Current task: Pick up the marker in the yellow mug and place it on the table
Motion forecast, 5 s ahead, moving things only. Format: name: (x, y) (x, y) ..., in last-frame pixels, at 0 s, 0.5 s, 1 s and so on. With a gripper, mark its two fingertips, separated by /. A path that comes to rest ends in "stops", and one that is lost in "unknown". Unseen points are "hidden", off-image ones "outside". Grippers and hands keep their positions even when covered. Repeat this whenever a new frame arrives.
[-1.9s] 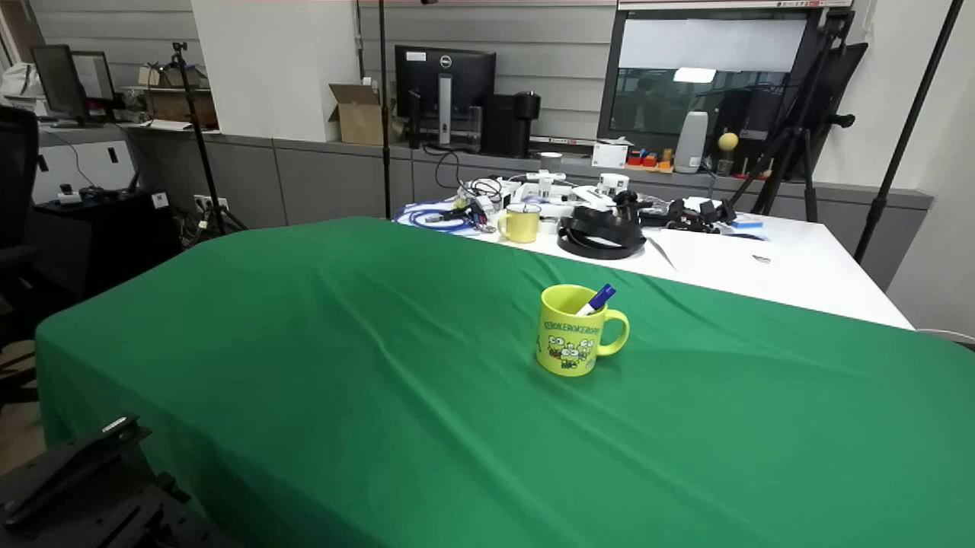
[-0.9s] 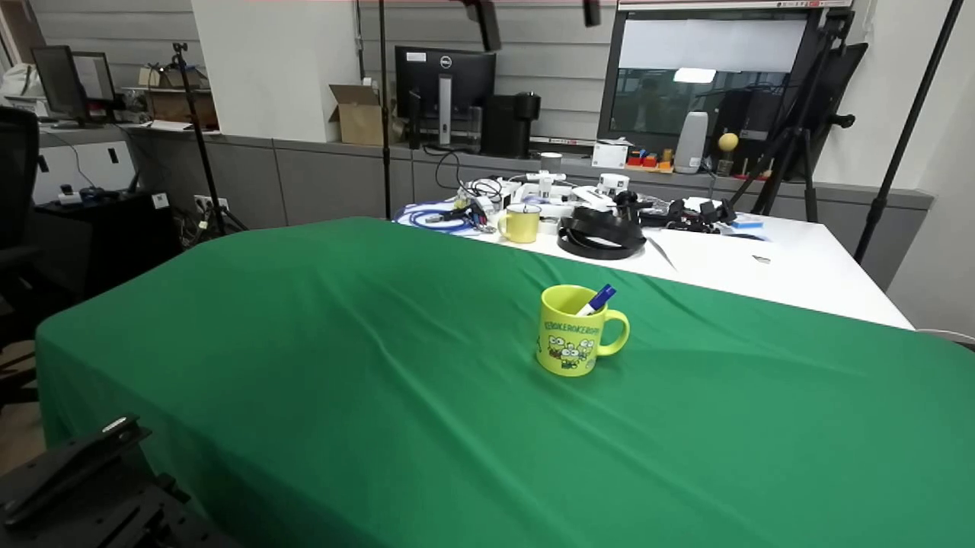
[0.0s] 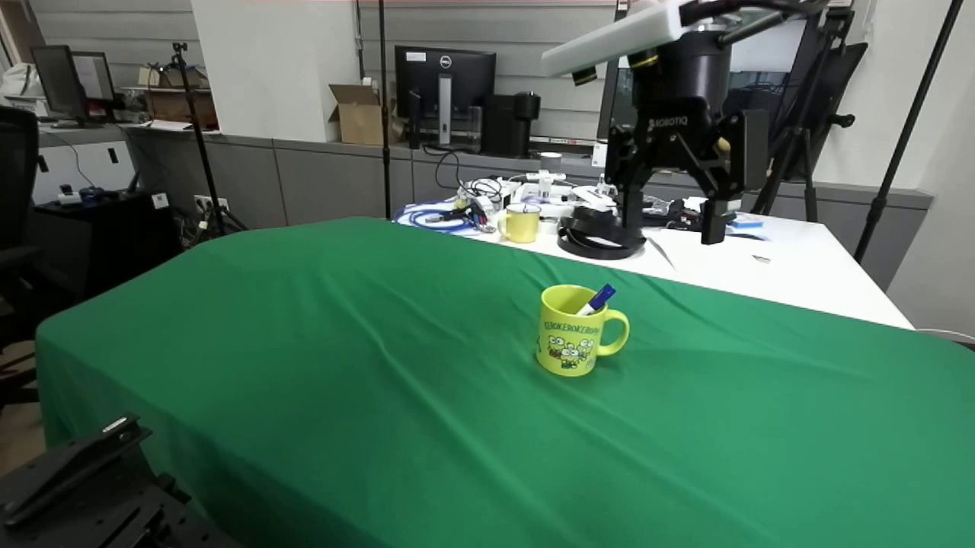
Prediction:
gripper: (710, 241)/(636, 227) (678, 263)/(638, 239) (652, 267)/(632, 240) (652, 267)/(632, 239) (637, 279)/(622, 254) (636, 297)/(630, 273) (625, 301)/(621, 278) (617, 306)/(614, 284) (607, 304)/(605, 286) (602, 300)/(602, 292) (592, 292)/(592, 287)

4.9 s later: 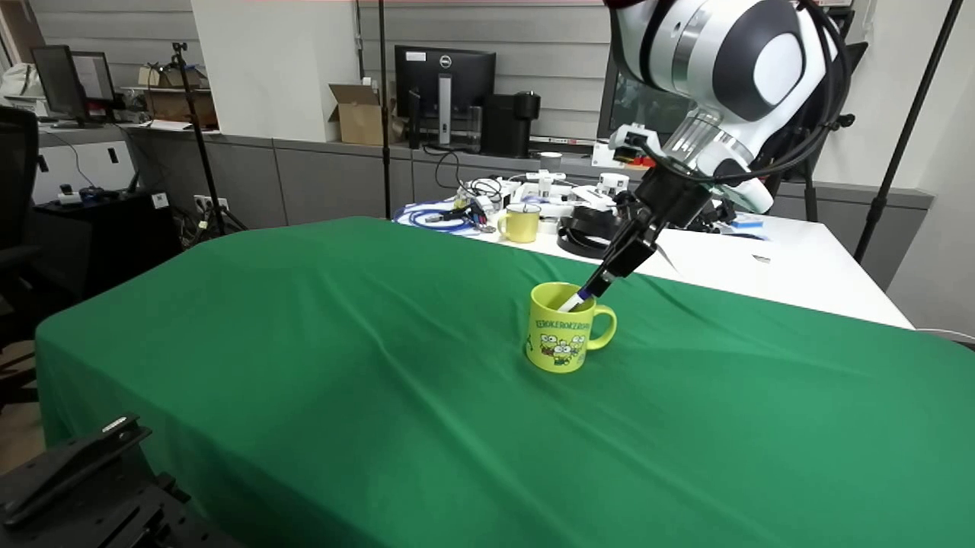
white marker with blue cap: (567, 307) (574, 285) (581, 262) (590, 236) (566, 225) (555, 238) (561, 263) (570, 275) (571, 274) (580, 280) (580, 279)
gripper: (593, 294)/(593, 289) (594, 272)/(593, 268) (608, 245)/(607, 242) (622, 213)/(620, 210) (597, 201)/(596, 197) (563, 221)/(564, 216) (580, 257)/(583, 252) (593, 278)/(595, 273) (596, 275)/(599, 268) (598, 265)/(604, 247) (605, 234)/(610, 213)

